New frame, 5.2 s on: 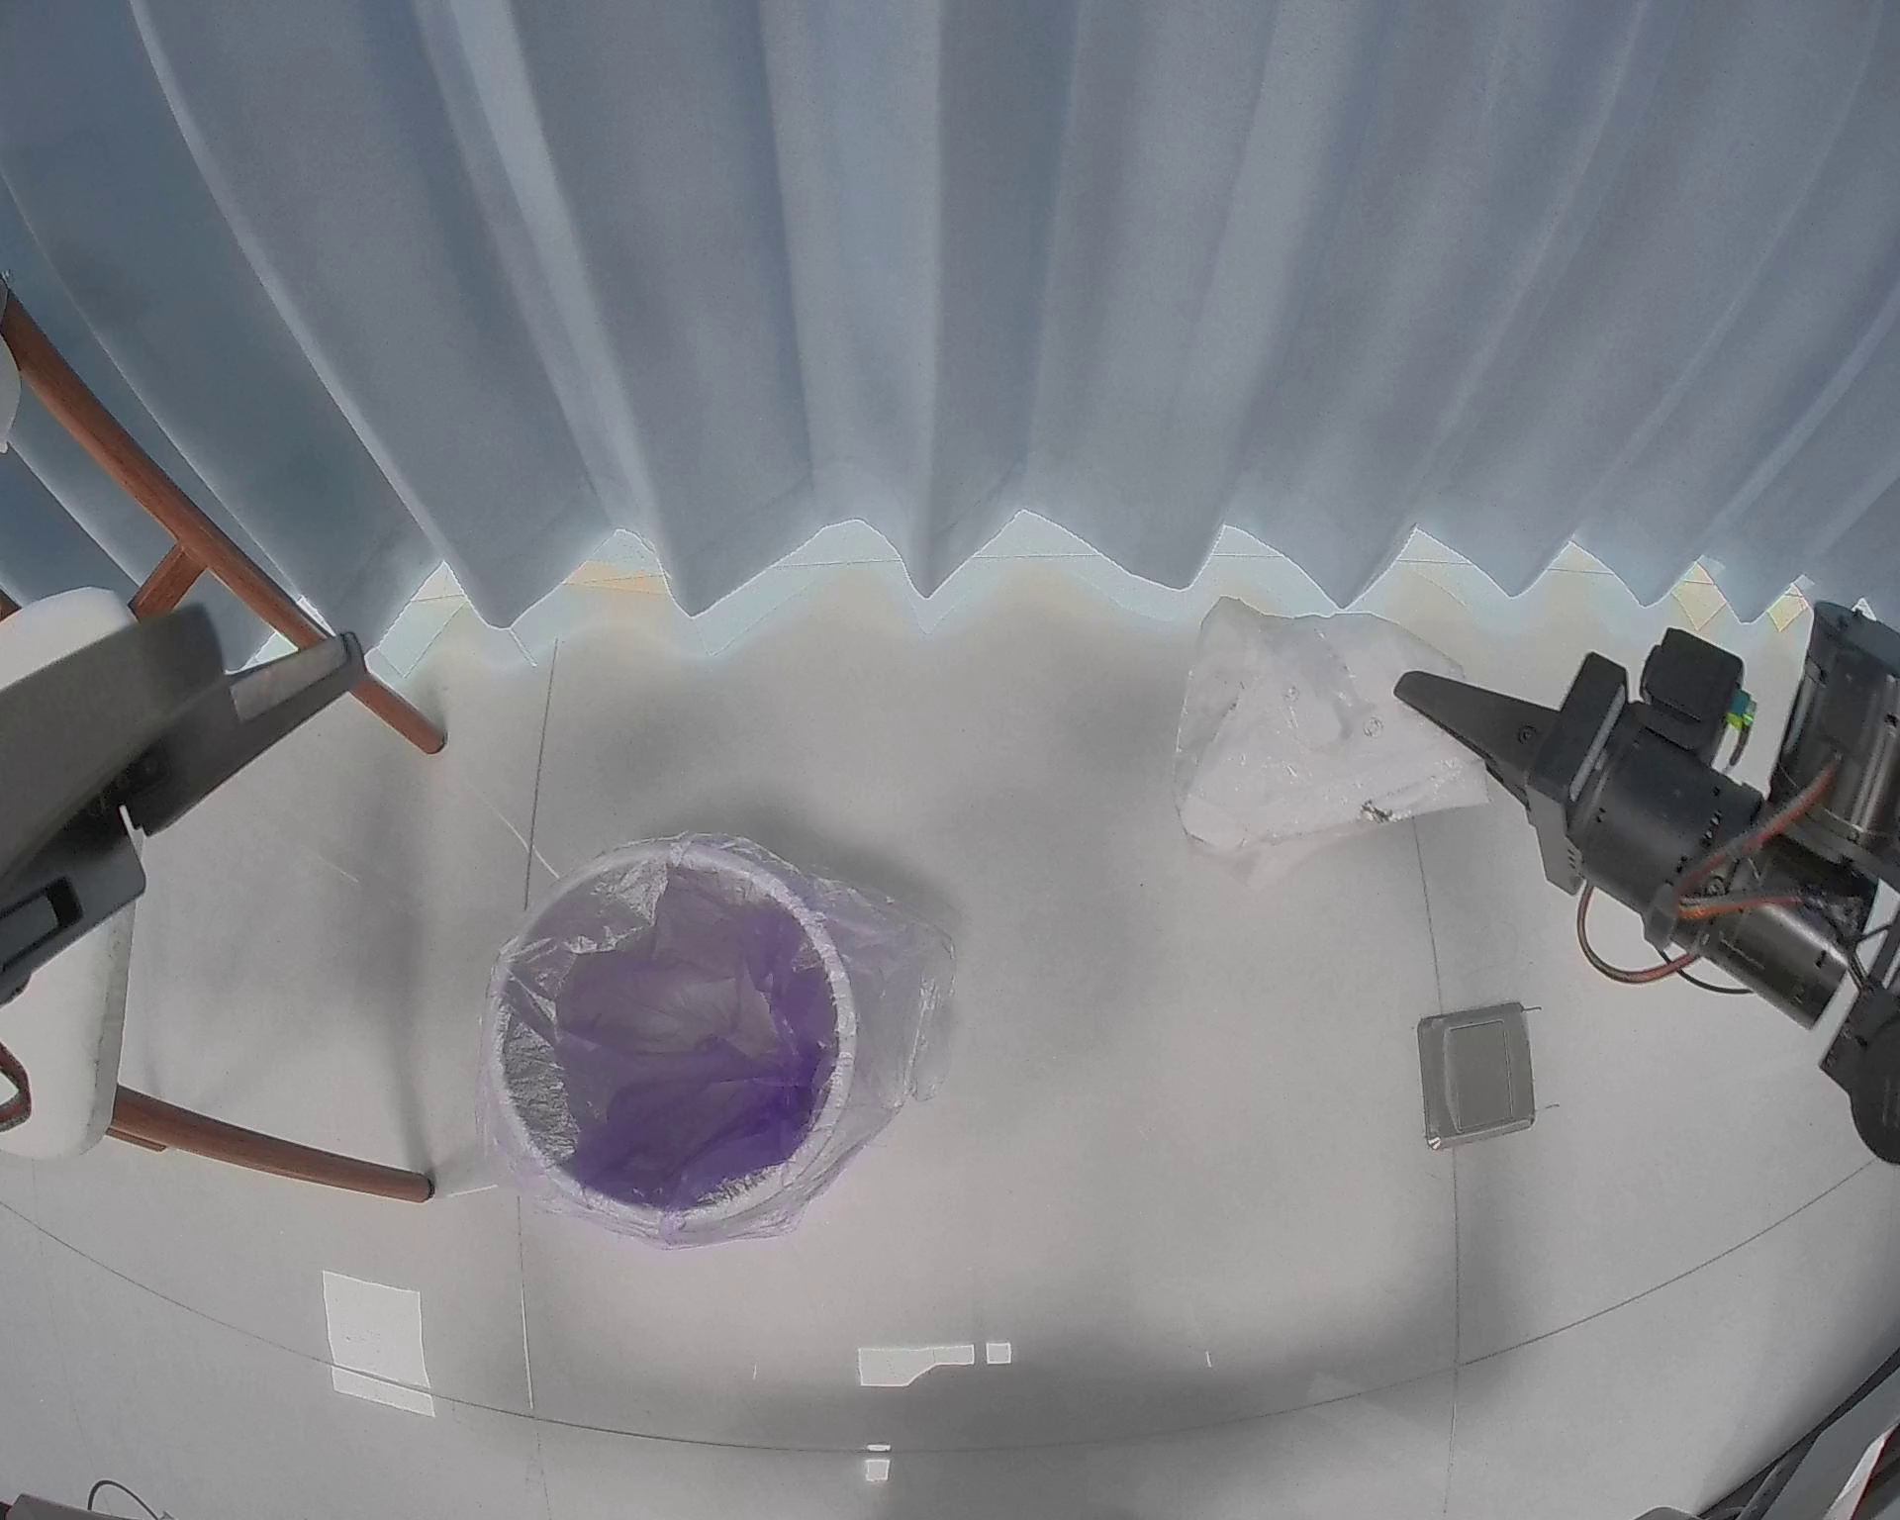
purple plastic bag: (704, 1039) (790, 1045) (938, 1048) (1006, 1066) stops
crumpled white trash: (1315, 727) (1211, 914) (1110, 888) (1084, 1012) (1082, 1023) (1073, 1048) stops
robot's left gripper: (340, 643)/(175, 641) (421, 705)/(342, 697) (463, 715)/(419, 700) (512, 716)/(499, 724) (531, 743)/(523, 767) (534, 750)/(529, 776) (541, 761)/(539, 791) (533, 757)/(545, 831) (483, 735)/(500, 898) (391, 721)/(404, 869) (51, 901)/(45, 1048)
robot's right gripper: (1410, 700)/(1414, 708) (1318, 866)/(1323, 872) (1206, 871)/(1213, 874) (1159, 991)/(1167, 993) (1151, 1010)/(1159, 1012) (1121, 1004)/(1168, 1018) (1075, 991)/(1188, 1027) (1108, 915)/(1218, 959) (1351, 522)/(1469, 560) (1537, 726)/(1654, 705) (1772, 795)/(1860, 762)

